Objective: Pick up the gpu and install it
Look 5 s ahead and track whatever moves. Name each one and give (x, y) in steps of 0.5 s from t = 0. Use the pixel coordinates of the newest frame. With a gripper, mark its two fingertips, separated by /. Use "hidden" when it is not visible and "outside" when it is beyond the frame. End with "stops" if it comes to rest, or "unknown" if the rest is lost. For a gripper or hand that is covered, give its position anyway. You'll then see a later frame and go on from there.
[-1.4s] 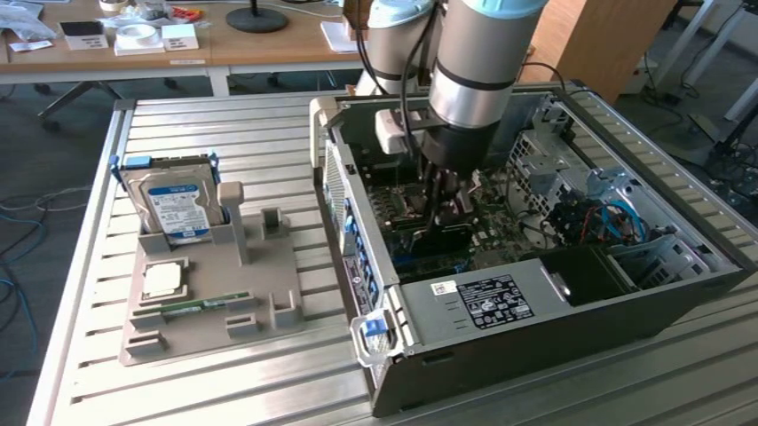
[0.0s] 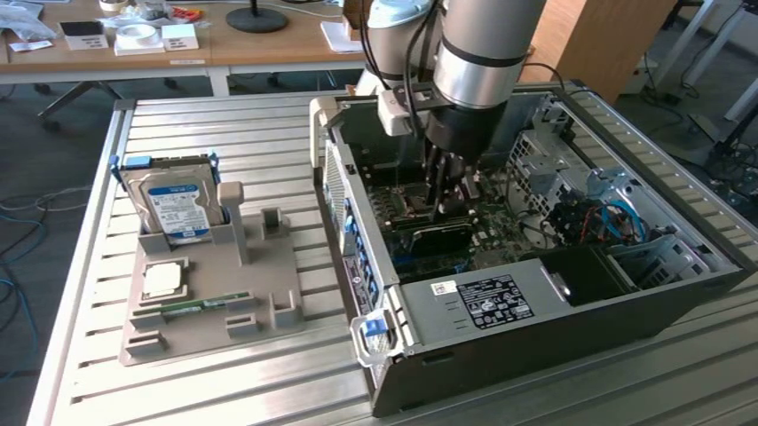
gripper: (432, 203)/(439, 218) (433, 203)/(439, 217) (435, 200)/(441, 214) (438, 198)/(445, 212) (440, 194)/(447, 209) (441, 191)/(448, 205) stops

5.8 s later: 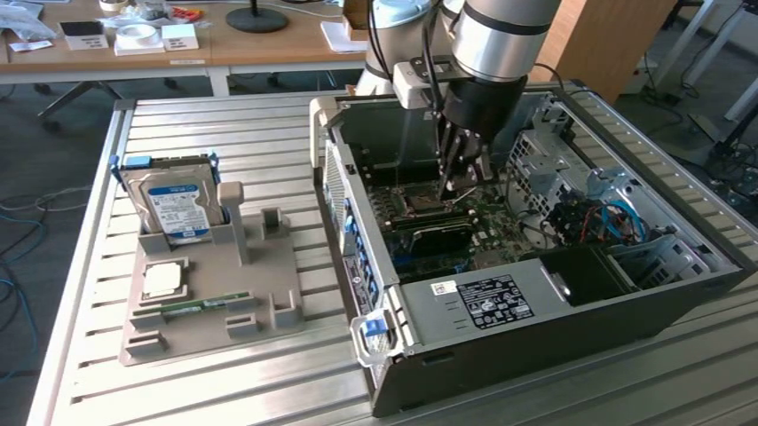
gripper: (444, 193)/(446, 198) (445, 195)/(445, 196) (445, 196)/(445, 196) (444, 201)/(444, 201) (441, 206)/(441, 206) (439, 207)/(439, 207) (437, 207)/(437, 207) (435, 211)/(435, 211) (434, 214)/(434, 214) stops

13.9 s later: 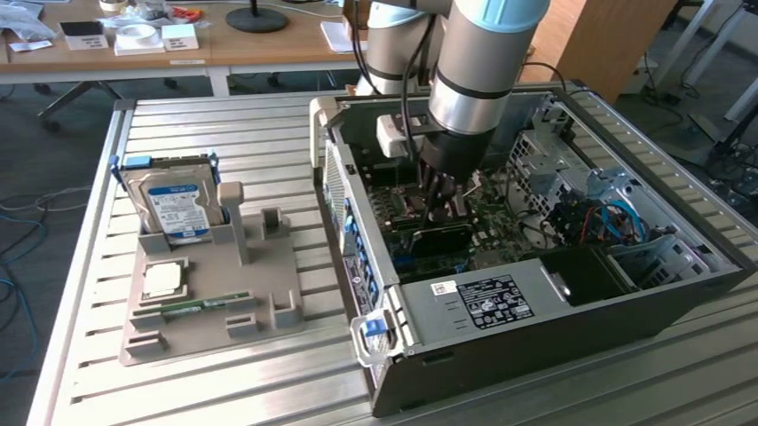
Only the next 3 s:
gripper: (429, 223)/(429, 223) (430, 220)/(430, 220) (431, 215)/(431, 216) (433, 211)/(433, 211) (435, 204)/(435, 204) (438, 195)/(438, 196) (439, 189)/(439, 189)

